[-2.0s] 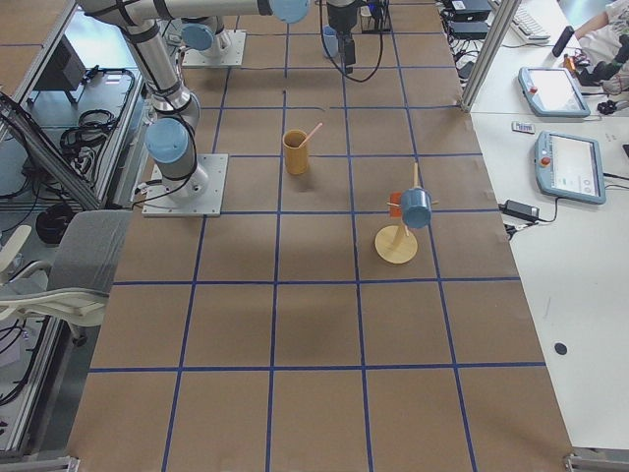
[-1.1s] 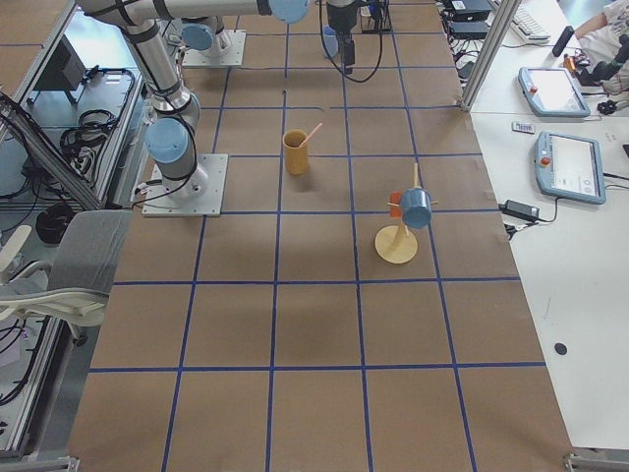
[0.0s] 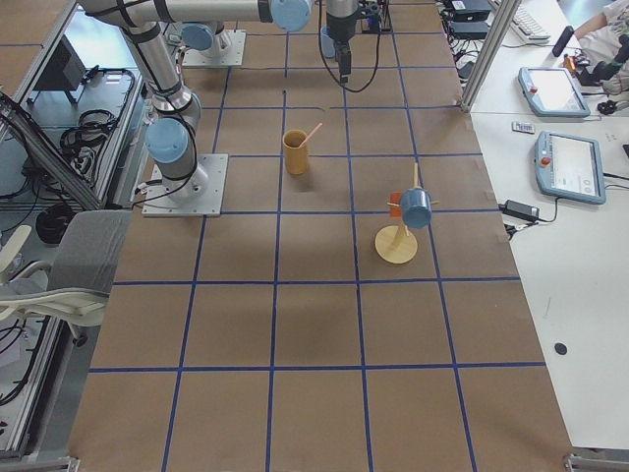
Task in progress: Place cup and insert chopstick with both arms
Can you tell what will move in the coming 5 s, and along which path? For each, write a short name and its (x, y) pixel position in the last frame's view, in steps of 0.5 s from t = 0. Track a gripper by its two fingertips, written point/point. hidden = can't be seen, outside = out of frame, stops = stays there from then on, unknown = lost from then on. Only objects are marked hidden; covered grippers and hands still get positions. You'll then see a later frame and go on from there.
robot's left gripper: outside outside outside outside outside (331, 6)/(330, 19) (325, 25)/(322, 37) (327, 35)/(324, 45) (327, 42)/(326, 43) (334, 42)/(334, 43) (329, 67)/(329, 67)
robot's right gripper: (339, 62)/(344, 82) (340, 63)/(344, 83) (340, 63)/(344, 83) (340, 69)/(343, 89) (333, 98)/(332, 119) (326, 111)/(323, 132) (318, 117)/(315, 138) (317, 122)/(314, 138) (316, 128)/(315, 135) (318, 129)/(318, 131) (327, 121)/(327, 123)

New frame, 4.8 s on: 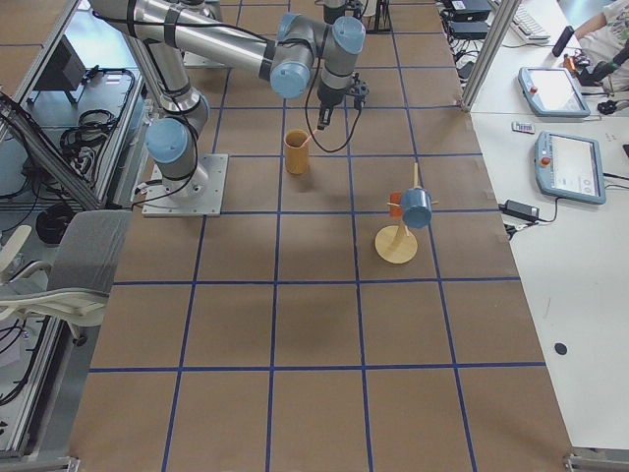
pink chopstick: (306, 141) (321, 120) (333, 94) (340, 77) (343, 74) (336, 69) (326, 63) (320, 63) (316, 69) (316, 75) (317, 80)
robot's left gripper: (334, 54)/(334, 55) (317, 86)/(318, 86) (310, 95)/(310, 96) (321, 73)/(322, 84) (336, 8)/(337, 21) outside outside stops
robot's right gripper: (321, 126)/(321, 128) (339, 105)/(339, 107) (346, 64)/(346, 66) (352, 46)/(352, 48) (354, 46)/(354, 48) (350, 45)/(350, 47) (333, 37)/(333, 39) (319, 40)/(319, 42) (318, 46)/(318, 47) (321, 53)/(321, 55) (320, 56)/(320, 58)

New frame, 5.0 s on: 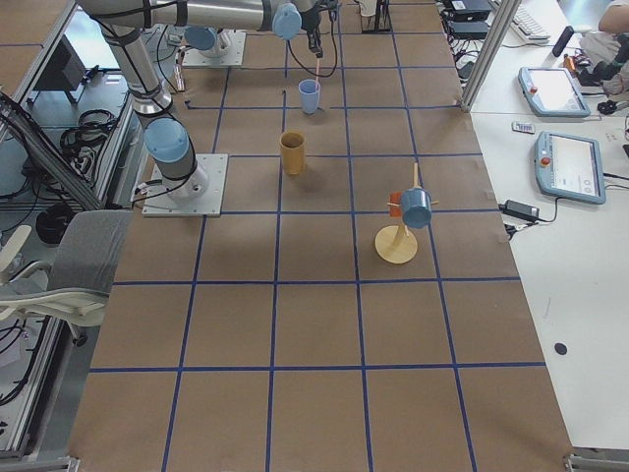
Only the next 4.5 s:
robot's right gripper: (320, 56)/(320, 58) (320, 59)/(320, 60) (320, 59)/(320, 61) (320, 59)/(320, 61) (324, 54)/(323, 65) (332, 46)/(333, 60) (342, 52)/(344, 67) (341, 56)/(344, 71) (342, 63)/(345, 79) (343, 62)/(345, 80)

